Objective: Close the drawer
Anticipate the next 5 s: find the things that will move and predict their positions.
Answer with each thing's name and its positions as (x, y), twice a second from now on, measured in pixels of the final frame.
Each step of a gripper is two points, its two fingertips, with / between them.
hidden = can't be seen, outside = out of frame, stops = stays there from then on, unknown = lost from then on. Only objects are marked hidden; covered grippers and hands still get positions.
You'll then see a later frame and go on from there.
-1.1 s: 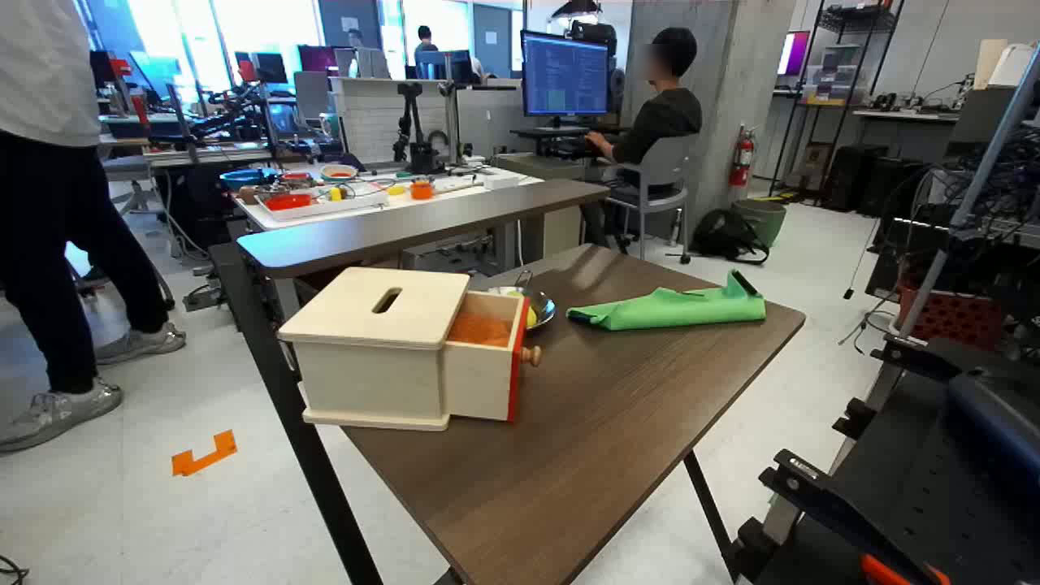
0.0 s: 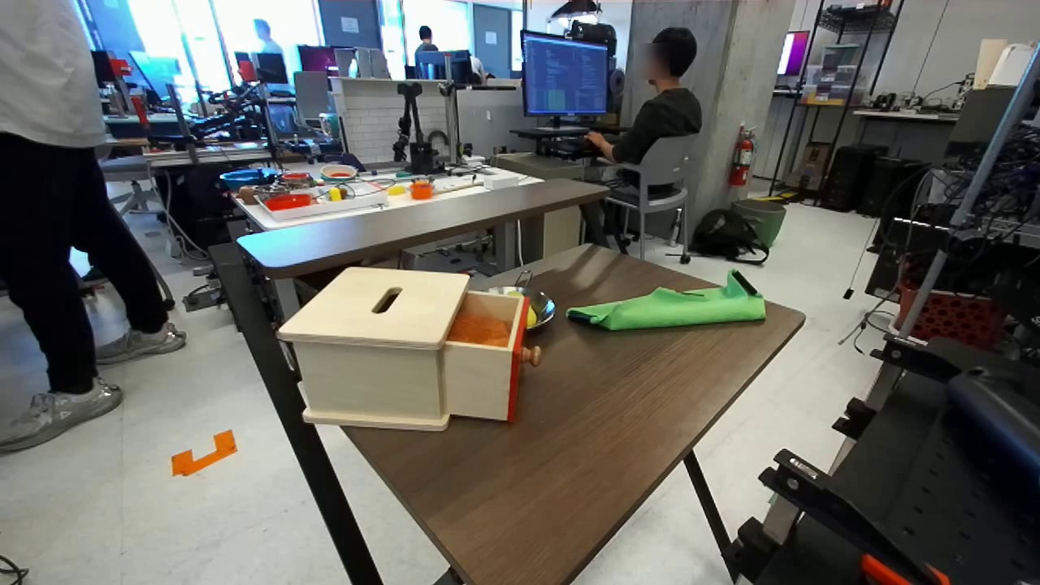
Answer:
wooden drawer with red front: (479, 354) (479, 354) (479, 354) (479, 354) (479, 354) (479, 354) (479, 354) (476, 354) (467, 353) (459, 351) (445, 350)
gripper: outside (686, 113)/(680, 118) (672, 202)/(679, 219) (672, 215)/(666, 236) (618, 264)/(613, 299) (590, 308)/(582, 348) (579, 315)/(568, 355) (556, 321)/(547, 365) (535, 313)/(527, 359) (519, 311)/(512, 357) (497, 313)/(486, 359)

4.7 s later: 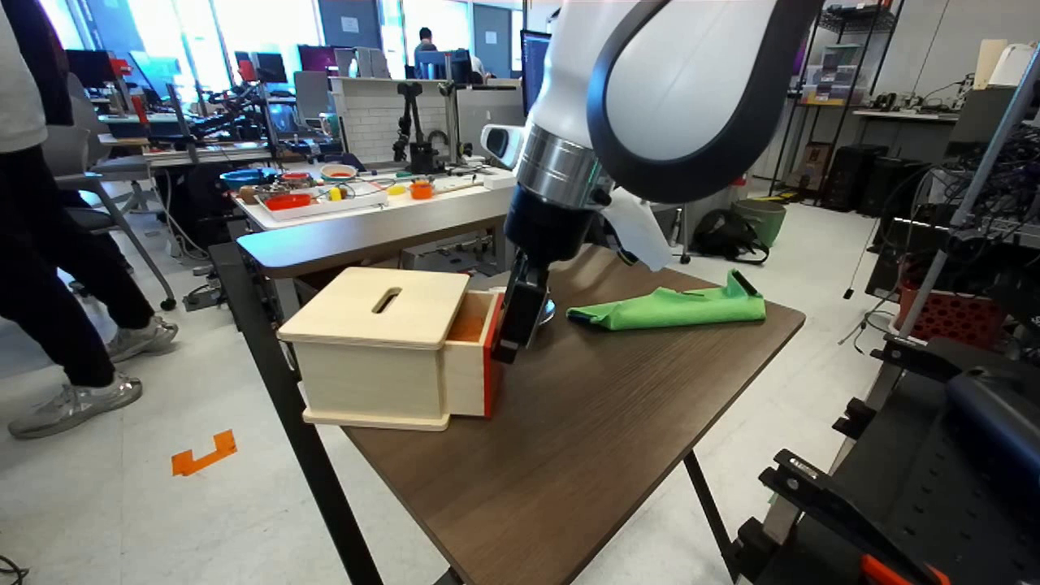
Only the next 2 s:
wooden drawer with red front: (457, 351) (440, 350) (423, 348) stops
gripper: (511, 312)/(503, 358) (490, 313)/(477, 358) (471, 304)/(453, 348) (477, 303)/(458, 345) (527, 301)/(518, 342)

